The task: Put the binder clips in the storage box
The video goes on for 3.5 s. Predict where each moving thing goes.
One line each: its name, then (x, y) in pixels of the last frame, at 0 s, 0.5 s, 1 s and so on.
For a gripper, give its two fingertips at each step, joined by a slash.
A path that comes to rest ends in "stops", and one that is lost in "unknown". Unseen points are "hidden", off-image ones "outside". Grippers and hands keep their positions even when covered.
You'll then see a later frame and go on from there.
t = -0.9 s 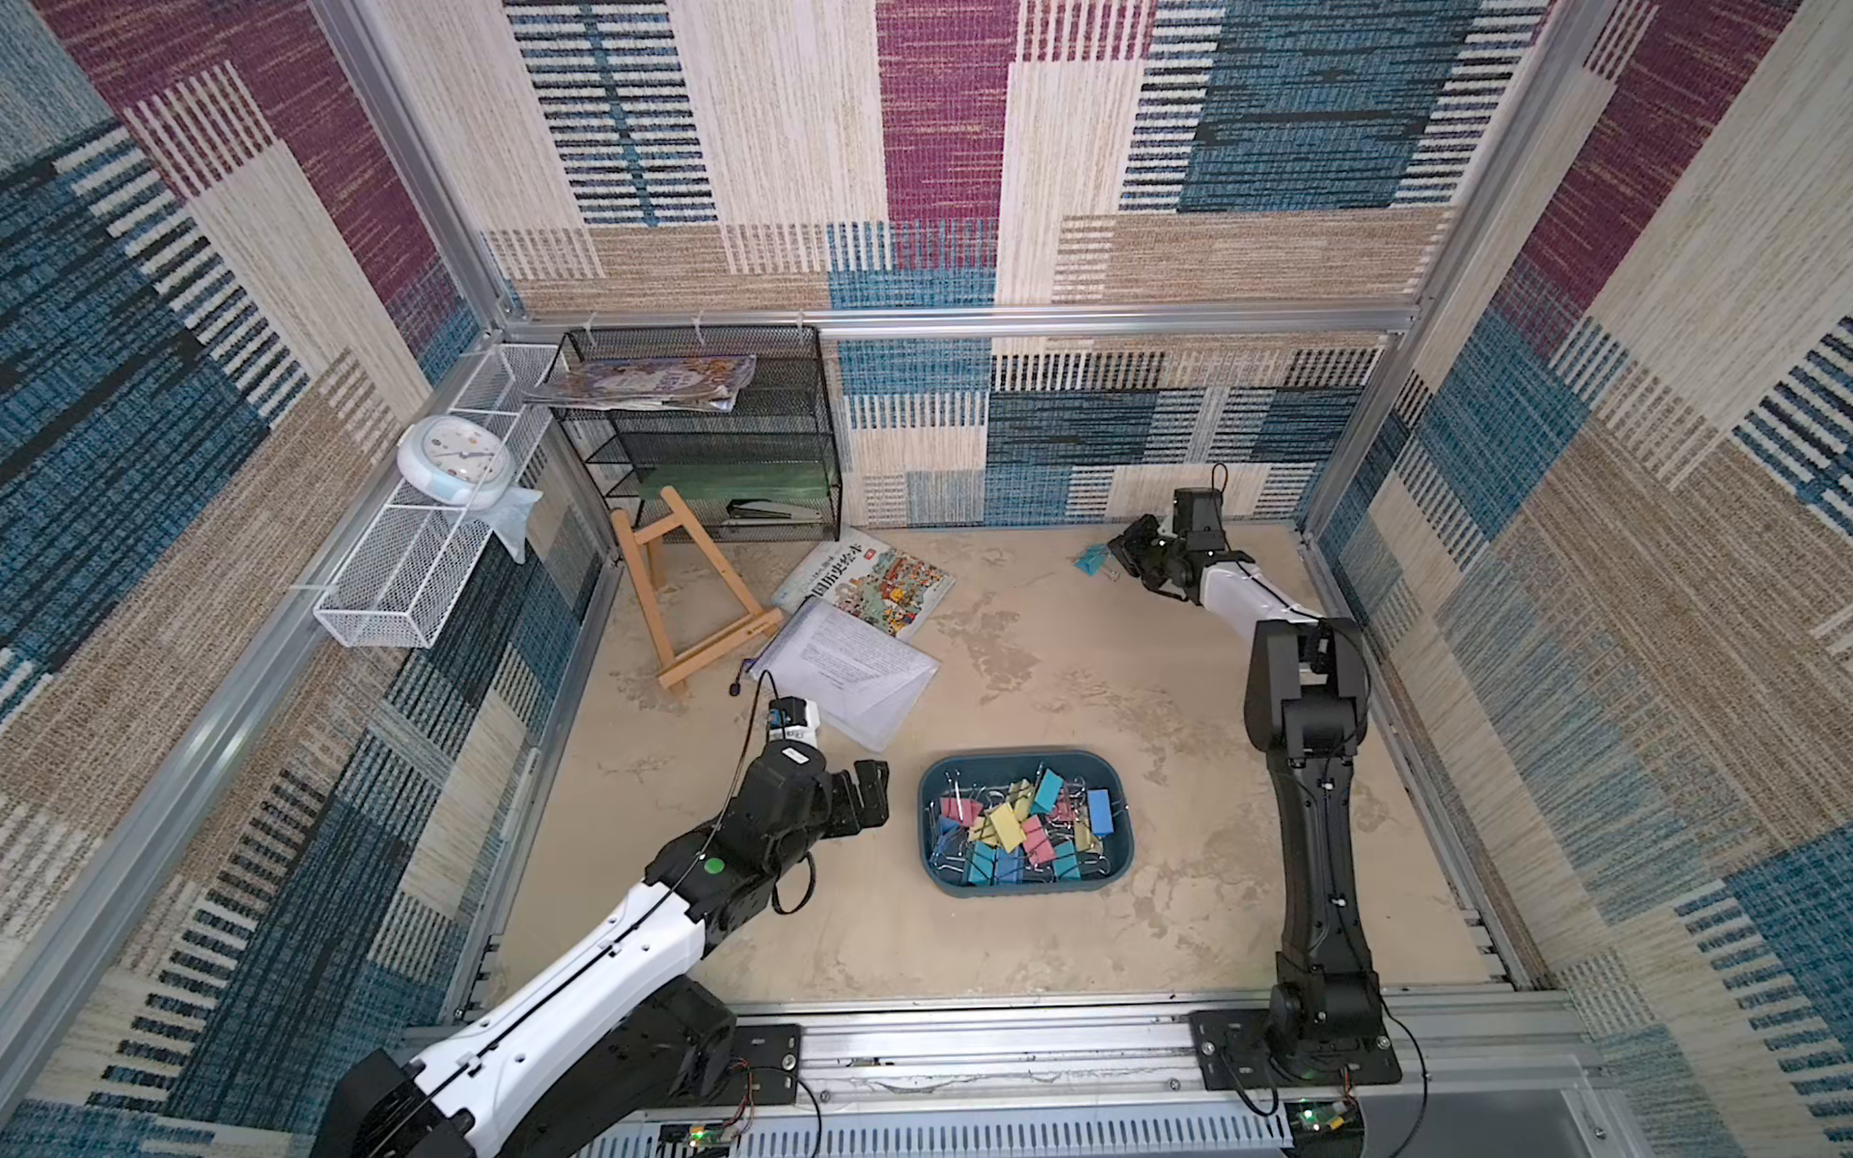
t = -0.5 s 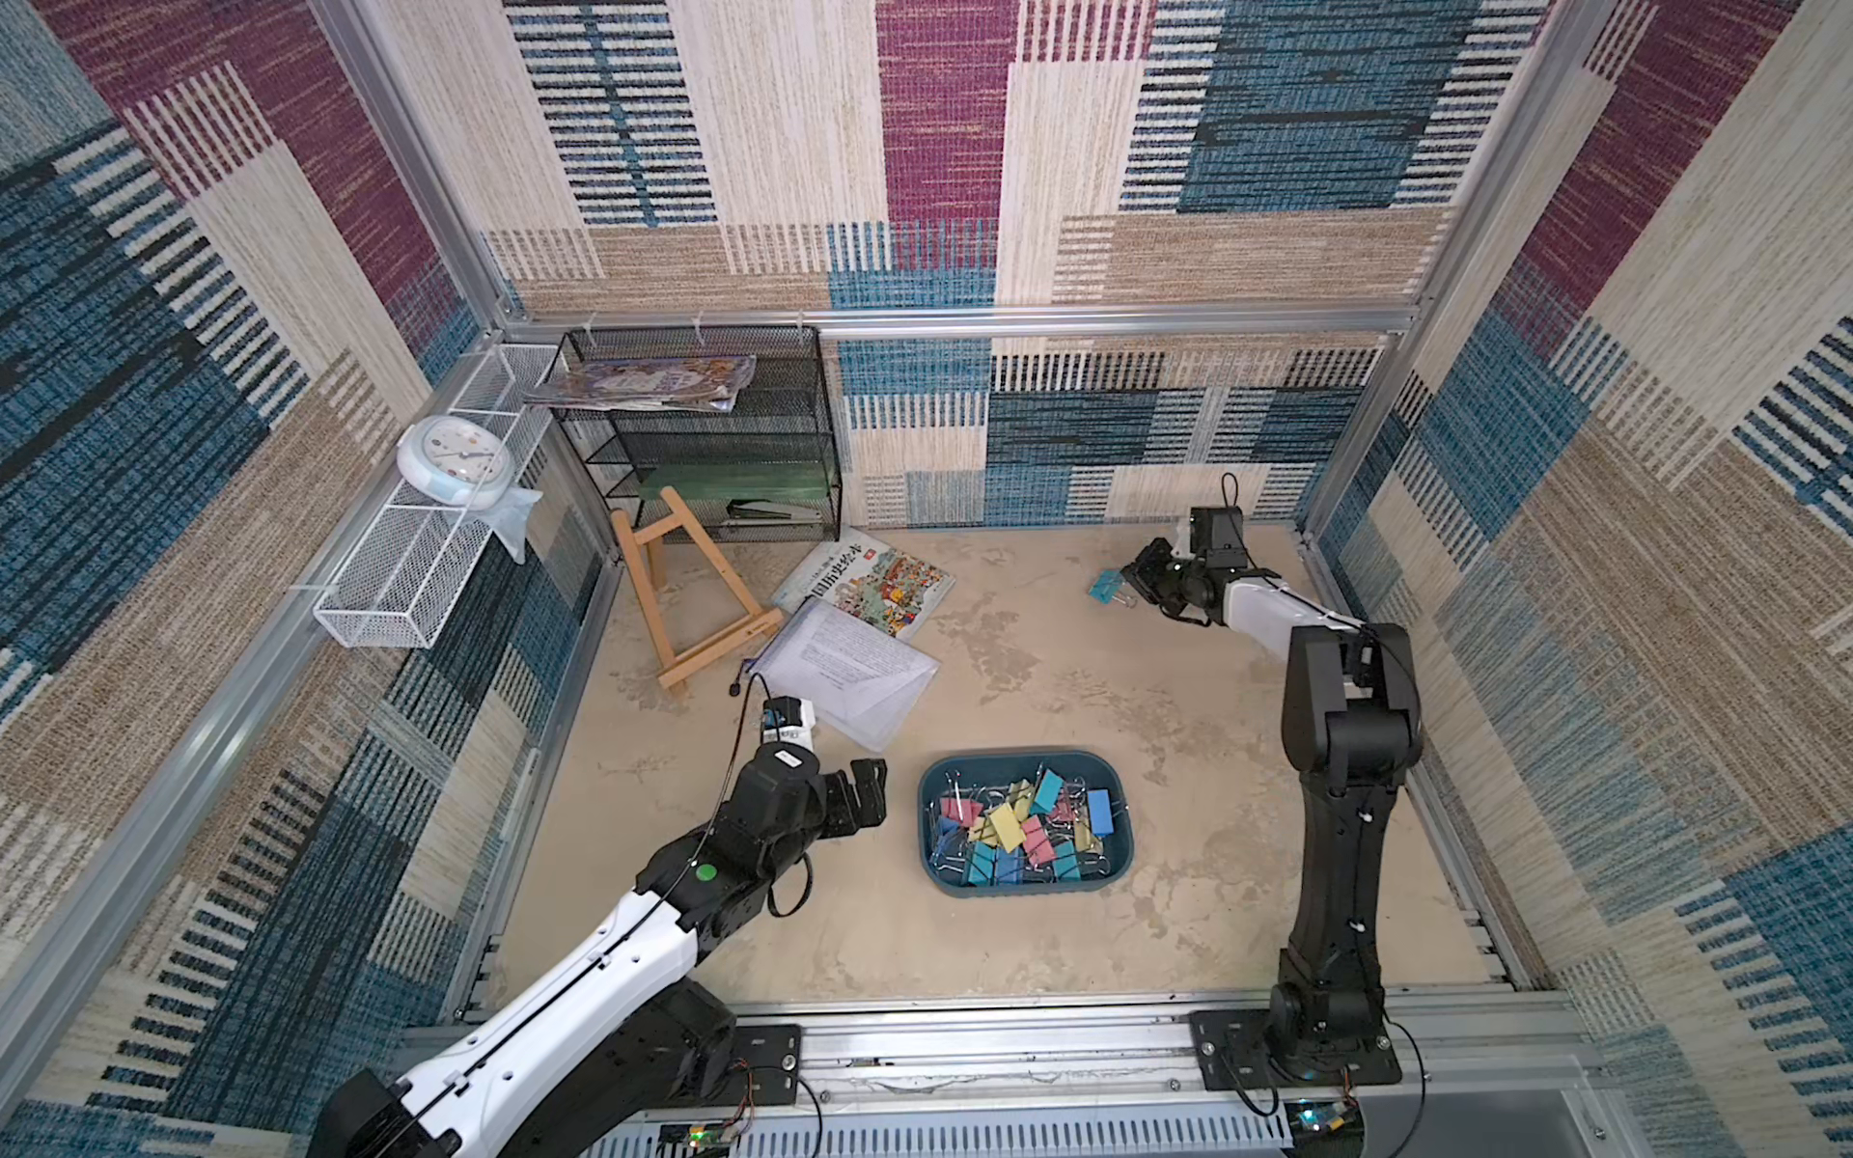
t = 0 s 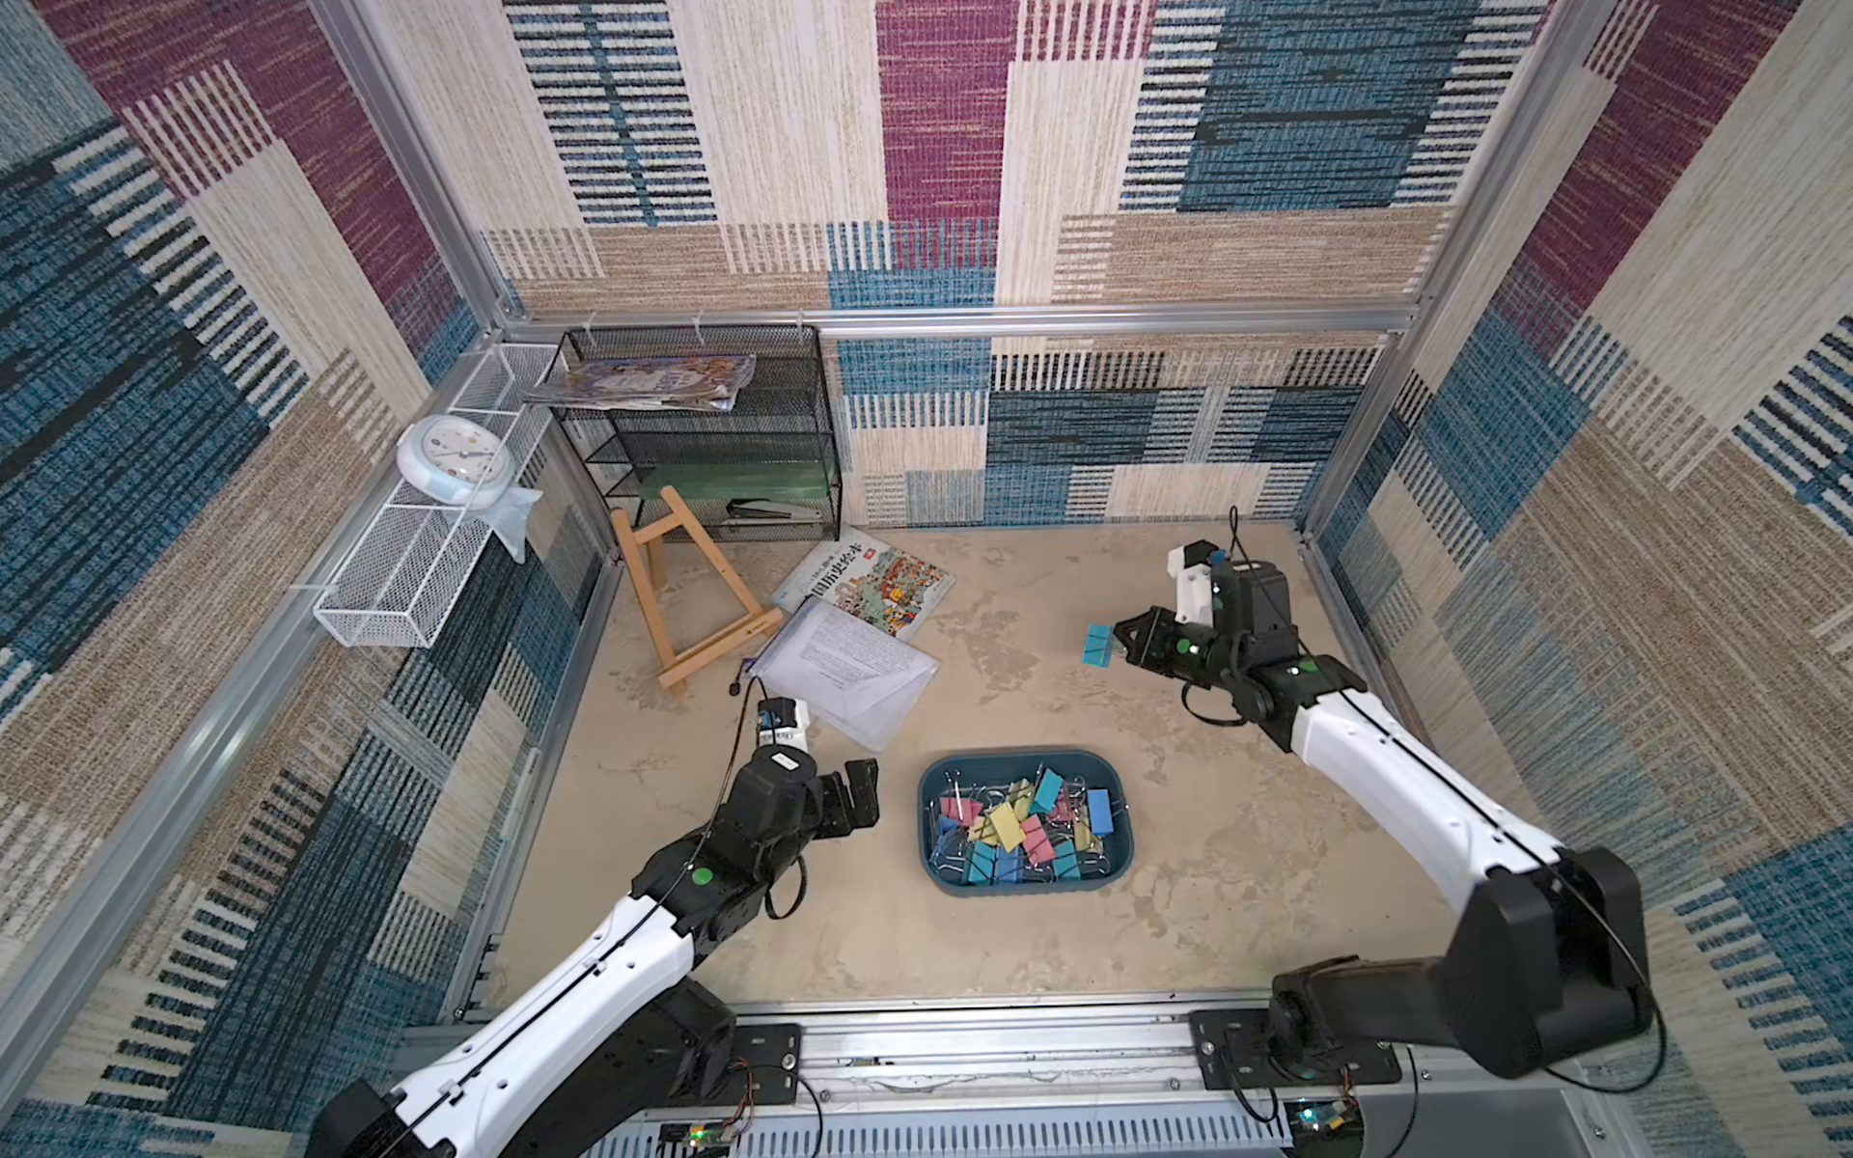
teal binder clip: (1100, 646) (1025, 799) (999, 852) stops
left gripper: (877, 819)/(877, 764) (877, 819)/(877, 764) (861, 808)/(841, 758) (792, 764)/(705, 754) (774, 725)/(687, 720) (768, 697)/(685, 691) stops
right gripper: (1112, 631)/(1118, 643) (1037, 779)/(1039, 799) (1036, 811)/(1062, 832) (1193, 738)/(1277, 751) (1218, 691)/(1313, 708) (1211, 679)/(1309, 696) stops

